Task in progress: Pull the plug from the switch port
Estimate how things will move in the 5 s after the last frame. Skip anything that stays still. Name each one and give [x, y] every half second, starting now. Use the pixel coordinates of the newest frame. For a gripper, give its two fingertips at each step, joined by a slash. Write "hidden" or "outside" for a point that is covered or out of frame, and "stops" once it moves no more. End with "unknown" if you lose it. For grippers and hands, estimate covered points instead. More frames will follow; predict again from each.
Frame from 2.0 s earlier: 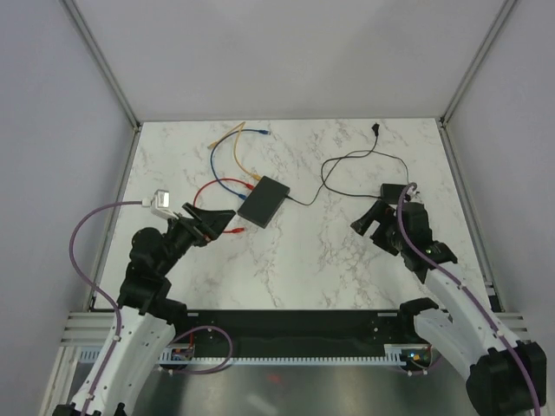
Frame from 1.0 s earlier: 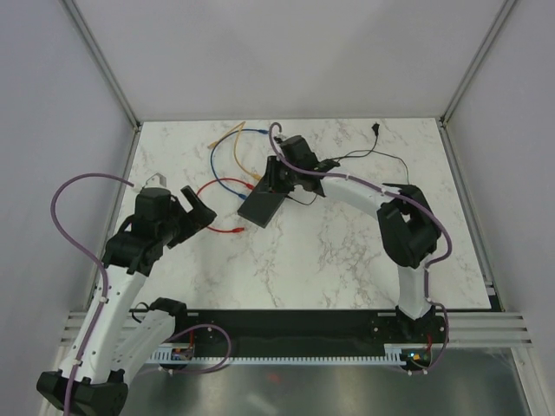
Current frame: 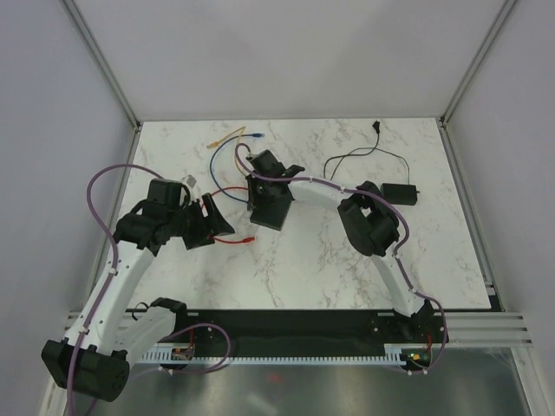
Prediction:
black network switch: [272, 205] [297, 208] stops
blue ethernet cable: [230, 165] [235, 186] stops
red ethernet cable: [225, 215] [257, 233] stops
yellow ethernet cable: [237, 153] [243, 161] stops
robot's left gripper: [215, 239]/[233, 230] [226, 236]/[239, 227] [256, 209]/[263, 204] [271, 201]/[276, 197] [273, 198]/[281, 195] [273, 209]/[281, 208] [276, 212]/[282, 211] [277, 213]/[282, 212] stops
robot's right gripper: [250, 208]/[250, 208] [275, 218]/[278, 218] [292, 198]/[302, 199] [300, 203]/[309, 205] [299, 208]/[308, 210] stops

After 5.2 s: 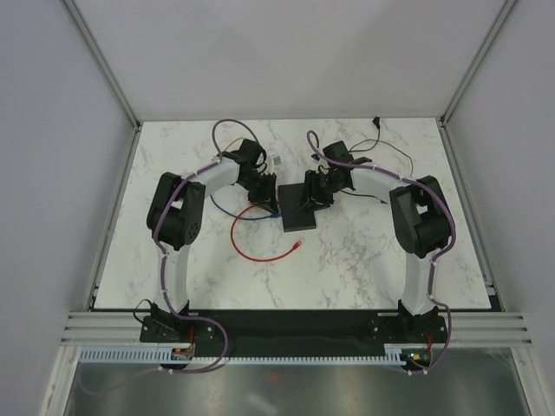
blue ethernet cable: [235, 190] [229, 191] [227, 192] [227, 192] [227, 192] [227, 190] [228, 185] [190, 182] [166, 196] [160, 208] [160, 209]
robot's left gripper: [274, 212]/[276, 212] [262, 213]/[262, 213] [244, 196]/[255, 195] [243, 217]/[253, 206] [248, 222]/[253, 213] [249, 230]/[252, 223] [246, 223]/[246, 223] [197, 216]/[197, 216] [169, 239]/[169, 239] [167, 249]/[168, 248] [168, 247]/[183, 224]
robot's right gripper: [298, 209]/[306, 211] [298, 208]/[306, 210] [301, 208]/[309, 210] [311, 204]/[321, 206] [320, 207]/[332, 208] [322, 208]/[334, 209] [323, 210]/[334, 211] [322, 212]/[333, 212] stops

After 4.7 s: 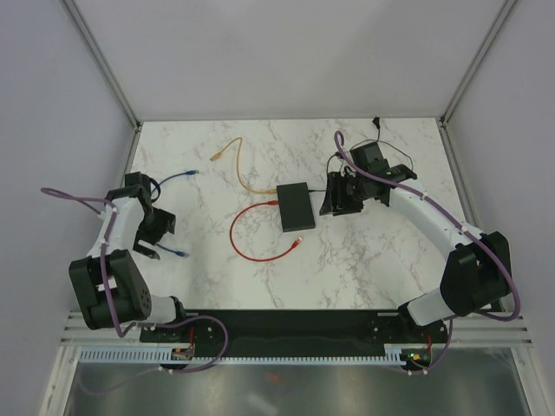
robot's left gripper: [158, 257]/[170, 234] [200, 208]/[218, 194] [249, 194]/[259, 190] [270, 191]/[277, 191] [269, 191]/[277, 190] [276, 178]/[284, 178] [265, 183]/[274, 182] [270, 187]/[276, 186] stops
robot's right gripper: [321, 213]/[332, 213] [317, 212]/[329, 213] [301, 199]/[311, 200] [298, 200]/[307, 202] [297, 201]/[306, 203] [296, 203]/[305, 204] [292, 209]/[301, 210] stops

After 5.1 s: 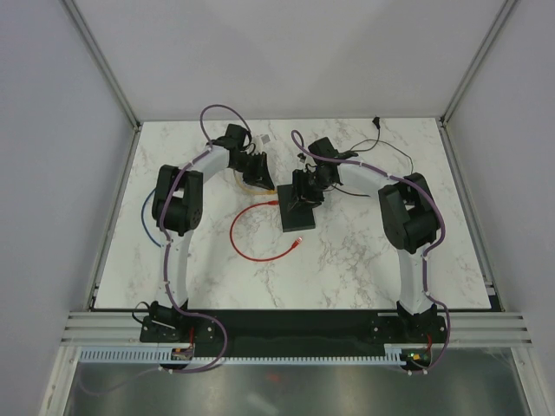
robot's left gripper: [273, 189]/[273, 189] [268, 187]/[272, 186] [266, 190]/[274, 186] [269, 192]/[274, 190] [274, 194]/[276, 193] [275, 195]/[277, 194] [276, 193]/[281, 191] [280, 190]/[284, 189] [279, 194]/[283, 193] stops

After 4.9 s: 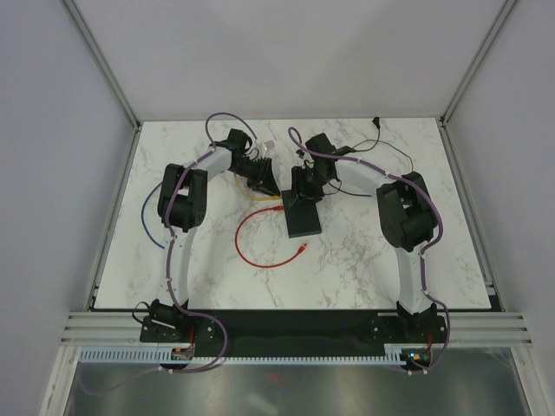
robot's left gripper: [277, 196]/[280, 195] [278, 196]/[279, 196] [278, 196]/[279, 196] [275, 196]/[276, 196] [261, 178]/[271, 178] [276, 209]/[281, 210] [270, 211]/[277, 209] [273, 215]/[281, 209] [276, 213]/[283, 206] [272, 223]/[278, 213] [267, 220]/[273, 210]
robot's right gripper: [290, 206]/[299, 207] [290, 207]/[300, 207] [291, 206]/[300, 207] [291, 206]/[300, 207] [290, 206]/[300, 207] [290, 207]/[300, 208] [290, 207]/[299, 208] [292, 207]/[302, 209] [304, 203]/[316, 205] [306, 214]/[318, 217] [306, 215]/[312, 220]

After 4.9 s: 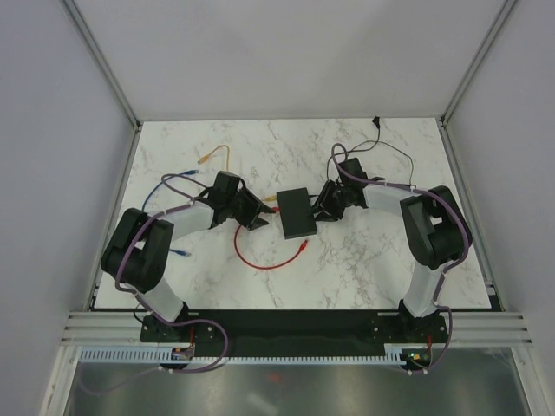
black network switch: [297, 213] [288, 211] [287, 211] [286, 211] [286, 211] [285, 211] [285, 212] [285, 213] [286, 213] [289, 209] [290, 206]
red ethernet cable: [265, 241] [252, 233] [251, 233] [250, 233] [250, 233] [249, 232] [249, 232] stops
yellow ethernet cable: [233, 173] [234, 165] [234, 164] [234, 164] [234, 164] [234, 163] [235, 163] [236, 162] [237, 163] [234, 167] [231, 169]
robot's left gripper: [268, 221]/[274, 211] [264, 215]/[268, 208] [266, 212]/[269, 204] [267, 208]/[269, 201] stops
robot's right gripper: [308, 215]/[314, 219] [300, 215]/[306, 220] [296, 207]/[304, 209] [295, 207]/[302, 209] [295, 207]/[302, 209] [295, 207]/[302, 209] [280, 207]/[288, 207] [270, 221]/[270, 221] [266, 223]/[266, 223] [275, 221]/[275, 221] [280, 219]/[280, 219]

